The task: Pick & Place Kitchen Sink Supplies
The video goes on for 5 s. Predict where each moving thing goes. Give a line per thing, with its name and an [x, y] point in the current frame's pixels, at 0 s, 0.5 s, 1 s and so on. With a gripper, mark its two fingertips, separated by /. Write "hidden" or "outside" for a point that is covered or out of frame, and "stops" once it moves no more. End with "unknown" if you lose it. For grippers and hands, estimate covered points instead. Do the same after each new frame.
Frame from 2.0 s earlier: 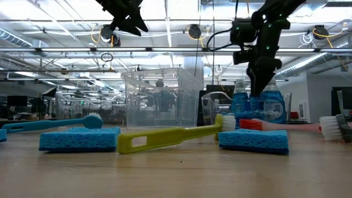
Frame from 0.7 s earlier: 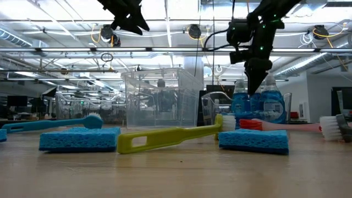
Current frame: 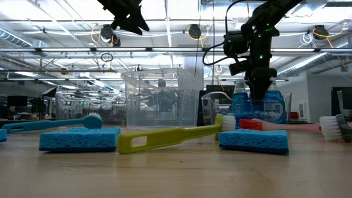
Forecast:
blue dish soap bottle: [240, 106] [240, 105] [239, 105] [238, 105] [238, 105] [238, 105] [236, 105] [234, 105] stops
robot's right gripper: [260, 102]/[257, 102] [266, 102]/[263, 102] [265, 102]/[260, 102] [266, 102]/[259, 102] [266, 102]/[259, 103] [263, 102]/[257, 104] [267, 107]/[260, 110] [268, 108]/[260, 109] [277, 105]/[266, 108] [280, 109]/[268, 111] [283, 115]/[270, 116]

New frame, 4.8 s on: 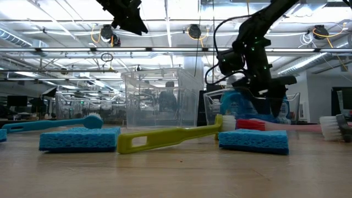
blue dish soap bottle: [276, 105] [275, 105] [273, 105] [270, 105] [268, 105] [266, 105] [266, 105] [266, 105] [265, 105] [265, 105] [262, 105]
robot's right gripper: [281, 113]/[269, 114] [282, 117]/[271, 119] [283, 120]/[273, 121] [288, 116]/[275, 116] [286, 113]/[271, 114] [291, 116]/[276, 118] [294, 116]/[280, 119] [299, 112]/[286, 115] [297, 114]/[284, 116] [298, 113]/[286, 116] [299, 117]/[287, 120]

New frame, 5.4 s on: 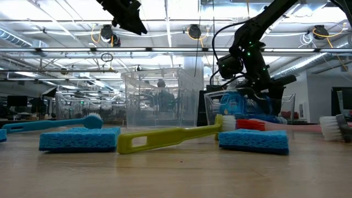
robot's right gripper: [301, 115]/[291, 118] [300, 111]/[289, 113] [294, 113]/[284, 116] [304, 121]/[293, 123] [304, 123]/[293, 125] [303, 122]/[292, 124] [302, 124]/[291, 126] [303, 126]/[292, 128] [303, 125]/[293, 128] [300, 126]/[291, 127] [296, 126]/[291, 126]

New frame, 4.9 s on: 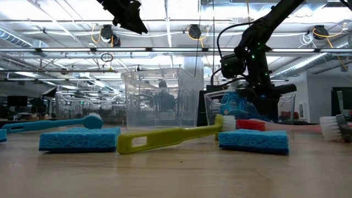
blue dish soap bottle: [262, 105] [264, 104] [266, 104] [269, 104] stops
robot's right gripper: [296, 126]/[291, 126] [293, 126]/[288, 127] [286, 125]/[277, 126] [292, 125]/[281, 126] [296, 124]/[286, 125] [299, 126]/[288, 128] [296, 128]/[285, 129] [295, 129]/[287, 130] [293, 128]/[285, 129] [289, 124]/[283, 124] [291, 127]/[283, 127]

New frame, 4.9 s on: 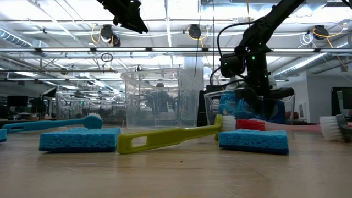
blue Dawn dish soap bottle: [247, 119] [246, 119] [245, 119] [244, 119] [242, 118] [241, 118] [241, 118] [241, 118] [242, 116] [242, 115] [242, 113]
blue dish soap bottle: [232, 105] [231, 105] [229, 104] [227, 104] [224, 104] [222, 104] [221, 104] stops
small clear plastic bin with handles: [250, 111] [250, 111] [249, 111] [247, 111] [245, 111] stops
robot's right gripper: [290, 126]/[283, 126] [291, 130]/[282, 131] [282, 132]/[274, 131] [278, 131]/[269, 130] [271, 132]/[262, 131] [273, 133]/[264, 133] [273, 133]/[265, 133] [269, 129]/[261, 128] [265, 123]/[257, 121] [261, 118]/[253, 116] [259, 108]/[251, 106]

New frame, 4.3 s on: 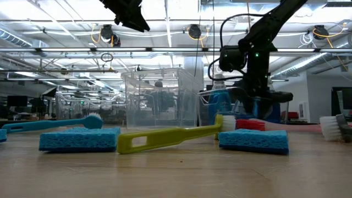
blue Dawn dish soap bottle: [242, 115] [242, 114] [242, 112] [242, 110] [241, 108] [240, 106] [238, 105] [241, 104] [240, 103] stops
robot's left gripper: [145, 31]/[149, 29] [145, 31]/[149, 29] [145, 31]/[149, 29] [145, 31]/[149, 29] [145, 31]/[149, 29] [146, 30]/[150, 28] [148, 27]/[152, 25] [151, 25]/[154, 23] [153, 22]/[156, 19] [155, 18]/[158, 15] [155, 19]/[158, 15]
robot's right gripper: [262, 121]/[255, 119] [260, 112]/[252, 109] [256, 104]/[248, 102] [252, 95]/[244, 93] [249, 88]/[242, 86] [246, 85]/[238, 83] [243, 81]/[235, 79] [247, 80]/[238, 79] [244, 80]/[234, 78] [244, 79]/[230, 74] [244, 69]/[230, 62]

